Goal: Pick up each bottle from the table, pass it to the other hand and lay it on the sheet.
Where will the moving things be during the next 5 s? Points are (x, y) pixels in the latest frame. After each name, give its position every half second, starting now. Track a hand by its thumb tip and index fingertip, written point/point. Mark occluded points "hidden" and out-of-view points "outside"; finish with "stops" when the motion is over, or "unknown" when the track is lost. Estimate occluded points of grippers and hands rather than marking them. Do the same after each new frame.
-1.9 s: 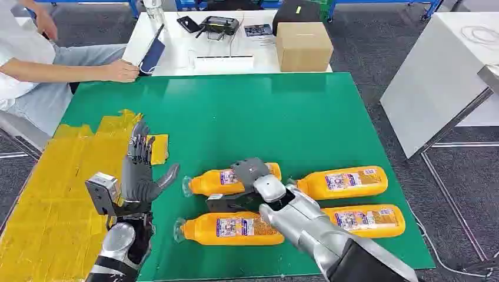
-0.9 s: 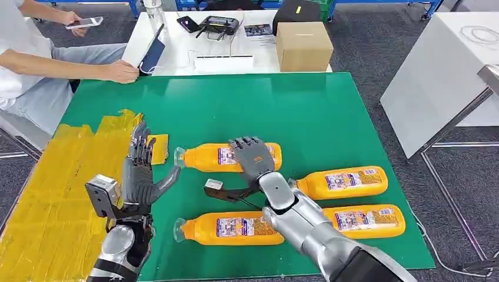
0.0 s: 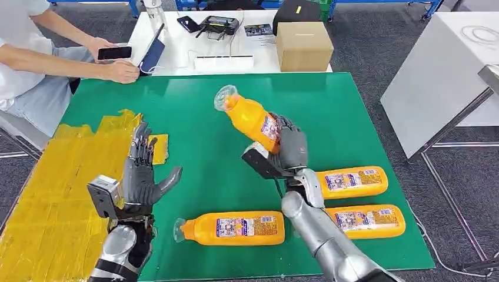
orange detergent bottle: (253, 123) (262, 132) (239, 139) (208, 156) (195, 165) (190, 165) (175, 159) (145, 144) (120, 132) (99, 141) (87, 162)
smartphone: (115, 53) (122, 53) (125, 52) stops
clear water bottle: (155, 14) (155, 14) (155, 14) (155, 14) (155, 14) (155, 14) (155, 14) (155, 14) (155, 14) (155, 14) (121, 15)
left robot hand: (180, 168)/(156, 139) (199, 172)/(180, 136) (209, 177)/(192, 138) (213, 181)/(197, 139) (212, 180)/(202, 144) (209, 177)/(201, 148) (196, 167)/(187, 142) (171, 147)/(154, 123) (141, 143)/(134, 110) (120, 156)/(122, 121) (110, 172)/(112, 141)
right robot hand: (251, 150)/(269, 114) (247, 151)/(274, 127) (230, 161)/(255, 134) (215, 181)/(222, 146) (208, 191)/(208, 152) (203, 192)/(204, 153) (204, 189)/(212, 146) (213, 181)/(234, 127) (233, 175)/(268, 117) (258, 171)/(300, 119) (265, 170)/(309, 123)
human hand on the right: (115, 45)/(109, 61) (126, 45)/(114, 59) (124, 46)/(115, 58) (124, 46)/(115, 57) (125, 45)/(116, 54) (125, 42)/(127, 45) (124, 41)/(135, 39) (122, 45)/(138, 41) (125, 36)/(138, 31) (140, 17)/(149, 12) (112, 6)/(123, 3)

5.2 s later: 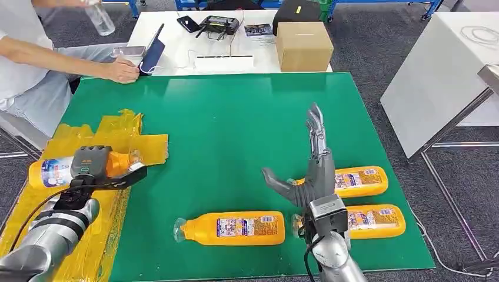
orange detergent bottle: (84, 169) (86, 168) (88, 166) (90, 165) (91, 166) (92, 167) (113, 135) (138, 95) (157, 62) stops
left robot hand: (107, 179)/(109, 148) (112, 179)/(112, 146) (116, 178)/(114, 143) (121, 178)/(116, 141) (121, 171)/(115, 132) (121, 163)/(114, 123) (132, 160)/(118, 125) (145, 158)/(124, 129) (157, 156)/(130, 131) (163, 154)/(138, 129) (164, 154)/(139, 129)
right robot hand: (264, 170)/(308, 123) (262, 170)/(304, 124) (260, 170)/(301, 124) (258, 171)/(297, 125) (258, 171)/(297, 125) (257, 172)/(296, 126) (249, 190)/(274, 142) (238, 213)/(247, 161) (230, 234)/(224, 179) (233, 244)/(221, 192) (235, 246)/(222, 196)
human hand on the left: (131, 62)/(139, 69) (113, 73)/(117, 81) (95, 83)/(96, 92) (76, 93)/(74, 103) (74, 97)/(71, 106) (71, 101)/(68, 109) (95, 92)/(98, 99) (124, 79)/(135, 86) (138, 65)/(153, 72) (96, 52)/(102, 60) (88, 69)/(93, 76)
human hand on the right: (87, 5)/(101, 2) (84, 31)/(94, 31) (82, 57)/(87, 60) (79, 83)/(80, 89) (78, 82)/(80, 88) (78, 81)/(80, 87) outside outside outside outside outside

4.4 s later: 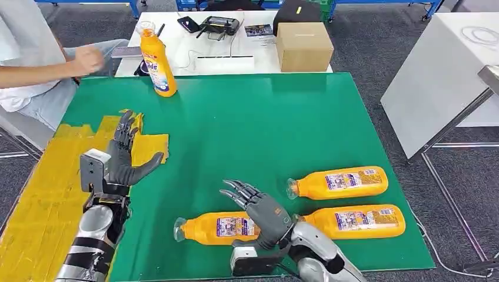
orange detergent bottle: (232, 228) (231, 228) (231, 227) (230, 224) (231, 216) (232, 208) (232, 197) (234, 188) (234, 188) (234, 178) (238, 153)
left robot hand: (162, 154)/(137, 129) (164, 154)/(139, 129) (166, 153)/(141, 128) (167, 153)/(142, 128) (167, 153)/(143, 129) (168, 153)/(146, 129) (171, 152)/(150, 129) (169, 150)/(147, 128) (169, 150)/(148, 127) (167, 151)/(144, 127) (167, 151)/(150, 128)
right robot hand: (233, 244)/(221, 192) (235, 245)/(222, 195) (237, 247)/(224, 198) (241, 243)/(227, 198) (249, 233)/(235, 189) (253, 223)/(242, 180) (251, 214)/(244, 174) (251, 206)/(243, 173) (251, 206)/(242, 172) (253, 200)/(249, 165) (251, 184)/(260, 146)
human hand on the left: (97, 49)/(104, 57) (90, 66)/(94, 73) (82, 82)/(85, 89) (78, 91)/(80, 97) (108, 60)/(113, 64) (122, 47)/(129, 50) (124, 50)/(132, 54) (130, 62)/(140, 66) (136, 62)/(147, 67) (122, 47)/(130, 49) (125, 54)/(134, 51)
human hand on the right: outside outside outside (116, 46)/(112, 58) (126, 44)/(134, 45) (134, 41)/(143, 37) stops

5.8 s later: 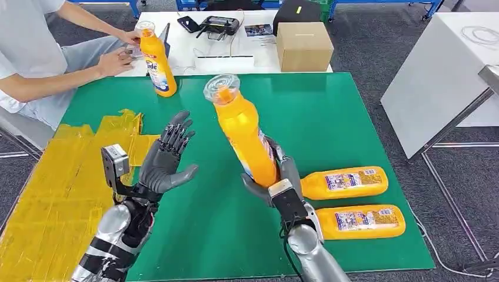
orange detergent bottle: (246, 136) (216, 148) (208, 153) (203, 158) (200, 162) (201, 163) (176, 147) (146, 128) (111, 117) (87, 127) (79, 139)
left robot hand: (196, 167)/(194, 133) (201, 169)/(196, 134) (204, 174)/(200, 139) (210, 180)/(210, 139) (215, 183)/(219, 140) (218, 182)/(223, 143) (199, 162)/(192, 132) (169, 143)/(160, 113) (132, 133)/(131, 97) (111, 141)/(111, 107) (101, 153)/(103, 120)
right robot hand: (243, 176)/(264, 137) (220, 190)/(236, 147) (211, 194)/(228, 153) (209, 199)/(222, 157) (208, 203)/(220, 161) (208, 203)/(221, 161) (210, 203)/(227, 150) (226, 196)/(254, 139) (262, 182)/(306, 130) (281, 174)/(331, 126) (281, 170)/(330, 124)

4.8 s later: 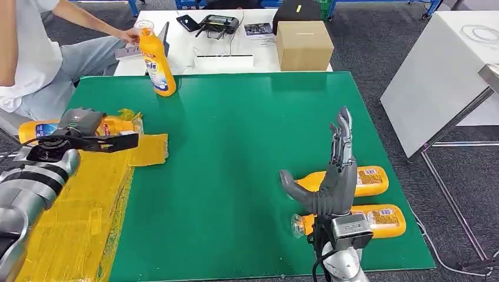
orange detergent bottle: (78, 132) (80, 149) (96, 168) (100, 167) (103, 169) (103, 169) (101, 167) (99, 167) (99, 153) (101, 79) (122, 70)
left robot hand: (101, 146)/(104, 115) (100, 163)/(101, 129) (115, 183)/(116, 152) (120, 182)/(121, 145) (124, 179)/(126, 141) (127, 179)/(128, 139) (131, 175)/(132, 134) (142, 171)/(144, 131) (155, 169)/(155, 130) (179, 172)/(159, 139) (178, 175)/(160, 139)
right robot hand: (282, 172)/(332, 125) (280, 167)/(327, 122) (257, 168)/(296, 120) (252, 168)/(291, 121) (252, 169)/(290, 123) (251, 171)/(289, 124) (251, 173)/(289, 125) (252, 175)/(289, 127) (257, 176)/(293, 127) (278, 170)/(306, 118) (304, 164)/(327, 114)
human hand on the left: outside outside outside (130, 54)/(141, 56) (129, 54)/(139, 54) (129, 53)/(140, 54) (126, 63)/(137, 64) (107, 112)/(111, 121) (92, 140)/(95, 155) (89, 80)/(112, 99) (112, 76)/(119, 93)

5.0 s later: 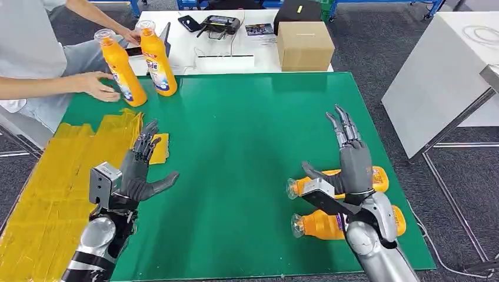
left robot hand: (178, 175)/(160, 139) (178, 174)/(161, 139) (182, 174)/(163, 140) (188, 175)/(169, 141) (190, 174)/(171, 140) (191, 172)/(172, 139) (191, 171)/(172, 139) stops
right robot hand: (304, 164)/(327, 114) (306, 164)/(327, 114) (318, 166)/(330, 119) (332, 173)/(331, 130) (337, 185)/(324, 144) (339, 191)/(327, 149) (345, 194)/(335, 151) (353, 195)/(343, 152) (356, 193)/(346, 153) (356, 191)/(347, 157) (357, 191)/(351, 161)
human hand on the left: (112, 76)/(119, 93) (122, 52)/(136, 53) (129, 53)/(142, 54) stops

